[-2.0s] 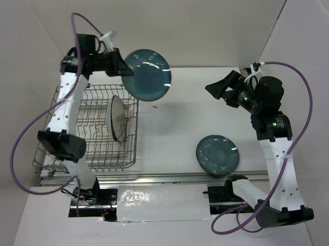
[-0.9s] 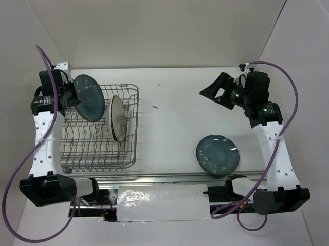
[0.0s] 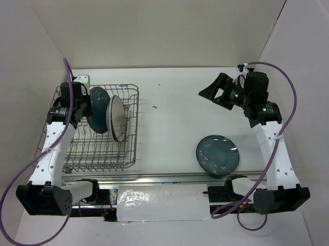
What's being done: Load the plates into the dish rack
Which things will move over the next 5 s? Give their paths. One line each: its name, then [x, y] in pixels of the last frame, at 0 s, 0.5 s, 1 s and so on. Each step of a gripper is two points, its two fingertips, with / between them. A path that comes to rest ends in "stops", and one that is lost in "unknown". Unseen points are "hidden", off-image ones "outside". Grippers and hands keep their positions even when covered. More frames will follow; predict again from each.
dark teal plate: [99, 110] [102, 111] [103, 113] [105, 117] stops
dark teal plate: [217, 155] [217, 155] [217, 155] [217, 155] [217, 155] [217, 155] [217, 155] [217, 155] [211, 150] stops
robot's left gripper: [87, 108]/[88, 108] [90, 110]/[92, 110] [93, 112]/[94, 112] [93, 118]/[95, 118] [87, 119]/[99, 117] [86, 111]/[102, 109] [86, 77]/[106, 77] [135, 79]/[151, 84] [132, 78]/[148, 83] [131, 80]/[146, 85] [167, 104]/[179, 111]
robot's right gripper: [200, 93]/[213, 100] [200, 93]/[212, 100] [199, 94]/[212, 101] [199, 94]/[212, 101] [199, 95]/[212, 101] [200, 97]/[214, 104] [203, 132]/[217, 141] [192, 140]/[206, 149] [170, 117]/[182, 125] [196, 109]/[210, 118] [218, 131]/[229, 145]

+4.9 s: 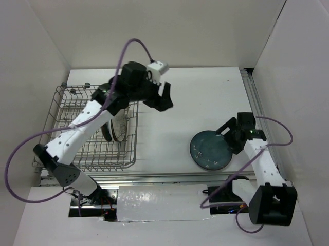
dark teal plate: [211, 150] [211, 150] [211, 150] [212, 151] [201, 140] [188, 117] [129, 63] [70, 62] [73, 87] [81, 99] [89, 104]
robot's left gripper: [160, 98]/[173, 105] [177, 135]/[188, 139] [185, 141]/[195, 143] [195, 142]/[197, 143] [193, 137]/[193, 137] [172, 110]/[172, 110] [119, 63]/[119, 63] [52, 64]/[52, 64] [57, 87]/[57, 87] [66, 98]/[66, 98] [77, 99]/[77, 99]
robot's right gripper: [217, 134]/[228, 148] [222, 125]/[232, 140] [223, 124]/[233, 139] [225, 126]/[236, 141] [223, 131]/[233, 145] [218, 127]/[228, 140] [218, 122]/[228, 135] [217, 121]/[227, 133] [216, 120]/[226, 132] stops

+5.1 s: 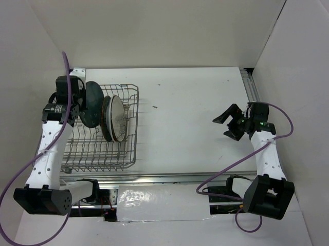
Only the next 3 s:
dark teal plate: [91, 105] [95, 108] [98, 114] [99, 117] stops
robot's left gripper: [79, 101]/[79, 101] [83, 105]/[83, 105] [88, 112]/[88, 112] [89, 116]/[89, 116] [87, 118]/[92, 117] [79, 116]/[96, 114] [65, 68]/[91, 67]
robot's right gripper: [214, 121]/[224, 133] [213, 121]/[224, 133] [213, 121]/[223, 133] [213, 121]/[223, 133] [212, 121]/[223, 133] [211, 121]/[222, 132] [214, 108]/[227, 118]

